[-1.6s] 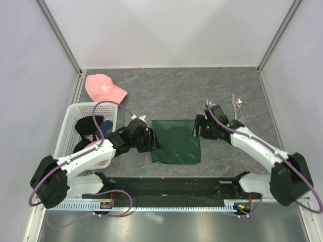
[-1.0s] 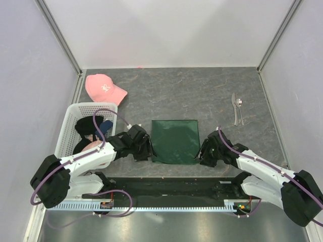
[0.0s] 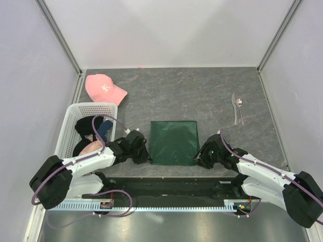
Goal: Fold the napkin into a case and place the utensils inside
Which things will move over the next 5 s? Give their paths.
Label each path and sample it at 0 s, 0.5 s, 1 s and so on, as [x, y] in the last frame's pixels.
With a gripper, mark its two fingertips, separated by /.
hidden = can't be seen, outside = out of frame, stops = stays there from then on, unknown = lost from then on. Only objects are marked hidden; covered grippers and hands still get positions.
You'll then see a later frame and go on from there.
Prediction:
dark green napkin: [174, 143] [175, 143] [176, 142] [177, 142] [176, 131] [175, 126] [174, 128] [174, 133] [175, 139] [175, 142] [174, 143]
robot's left gripper: [151, 160]/[151, 160] [152, 160]/[152, 160] [155, 152]/[155, 152] [154, 136]/[154, 136] [155, 99]/[155, 99] [156, 87]/[156, 87] [155, 103]/[155, 103] [159, 140]/[159, 140] [159, 152]/[159, 152] [159, 160]/[159, 160] [160, 164]/[160, 164]
robot's right gripper: [191, 160]/[195, 163] [193, 164]/[193, 164] [194, 159]/[194, 159] [197, 135]/[197, 135] [192, 95]/[192, 95] [190, 89]/[190, 89] [190, 99]/[190, 99] [194, 125]/[194, 125] [197, 141]/[197, 141] [199, 150]/[199, 150] [199, 154]/[199, 154]

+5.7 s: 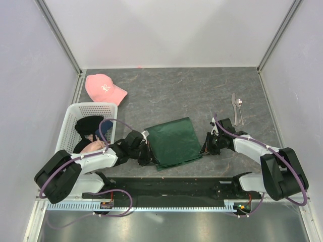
robot's left gripper: [159, 164]/[159, 164] [156, 167]/[160, 166] [156, 148]/[158, 147] [150, 135]/[151, 135] [156, 130]/[157, 130] [159, 160]/[159, 160] [160, 157]/[161, 157] [158, 164]/[159, 164] [160, 159]/[161, 159] stops
robot's right gripper: [199, 154]/[199, 154] [200, 154]/[201, 154] [197, 144]/[203, 145] [196, 153]/[197, 153] [187, 125]/[190, 127] [184, 120]/[188, 121] [186, 116]/[192, 118] [190, 143]/[194, 143] [196, 144]/[203, 146] [202, 154]/[205, 155] [202, 156]/[202, 156]

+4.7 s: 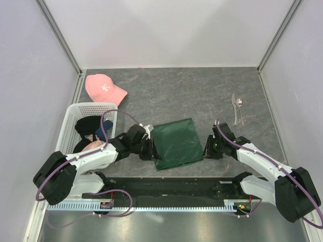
robot's left gripper: [160, 159]/[161, 159] [159, 163]/[160, 163] [159, 167]/[159, 167] [159, 168]/[159, 168] [160, 168]/[160, 168] [160, 168]/[160, 168] [157, 168]/[159, 168] [158, 164]/[160, 163] [161, 162]/[163, 162] [161, 163]/[162, 163] [160, 160]/[163, 159]
robot's right gripper: [202, 156]/[204, 156] [201, 156]/[201, 156] [193, 147]/[193, 147] [168, 136]/[168, 136] [157, 131]/[157, 131] [155, 128]/[155, 128] [155, 130]/[155, 130] [152, 125]/[155, 126] [175, 118]/[177, 118] [183, 121]/[183, 121] [183, 118]/[185, 119]

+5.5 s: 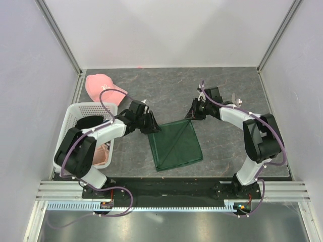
robot's left gripper: [158, 131]/[161, 130] [151, 128]/[157, 127] [152, 126]/[156, 125] [153, 126]/[153, 126] [152, 128]/[152, 128] [152, 129]/[152, 129] [152, 129]/[152, 129] [152, 129]/[152, 129] [151, 129]/[151, 129] [145, 125]/[154, 123] [143, 130]/[152, 129]
robot's right gripper: [186, 118]/[187, 118] [188, 126]/[188, 126] [189, 130]/[189, 130] [189, 130]/[189, 130] [188, 125]/[188, 125] [185, 122]/[185, 122] [174, 123]/[175, 123] [161, 154]/[161, 154] [158, 162]/[158, 162] [160, 155]/[161, 154] [157, 158]/[160, 157]

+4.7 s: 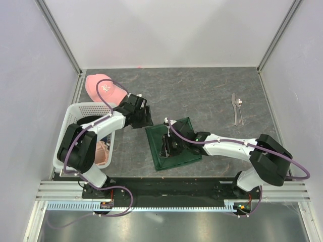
dark green napkin: [174, 144] [174, 144] [175, 144] [175, 144] [175, 144] [173, 144] [173, 144] [175, 144] [178, 143] [178, 143] [167, 141]
robot's left gripper: [142, 126]/[152, 124] [144, 130]/[151, 129] [147, 129]/[151, 128] [149, 129]/[149, 129] [148, 129]/[151, 129] [143, 133]/[150, 131] [139, 133]/[147, 130] [144, 139]/[152, 136] [149, 140]/[156, 136] [153, 136]/[156, 134] [152, 130]/[152, 130]
robot's right gripper: [160, 155]/[163, 155] [157, 159]/[161, 158] [155, 159]/[159, 157] [153, 158]/[159, 156] [155, 161]/[160, 159] [151, 161]/[156, 159] [153, 160]/[154, 159] [163, 160]/[163, 160] [164, 157]/[164, 157] [164, 155]/[164, 155] [162, 155]/[162, 155]

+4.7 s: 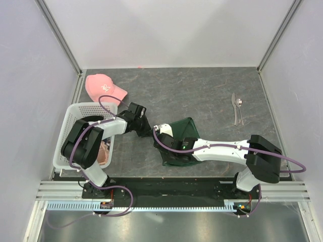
dark green napkin: [178, 143] [158, 140] [127, 134] [148, 145] [156, 147] [157, 147] [160, 150] [163, 151] stops
robot's left gripper: [154, 134]/[154, 134] [140, 116]/[140, 116] [142, 113]/[142, 113] [167, 126]/[167, 126] [169, 120]/[183, 118] [166, 149]/[172, 150] [179, 160]/[180, 160] [177, 151]/[181, 151] [149, 132]/[151, 131] [145, 132]/[146, 131] [142, 135]/[143, 134]
robot's right gripper: [164, 155]/[164, 155] [141, 148]/[141, 148] [134, 147]/[134, 147] [168, 156]/[168, 156] [177, 155]/[185, 155] [181, 140]/[189, 141] [180, 130]/[182, 130] [188, 130]/[193, 130] [186, 158]/[186, 158] [189, 158]/[189, 158] [188, 163]/[188, 163]

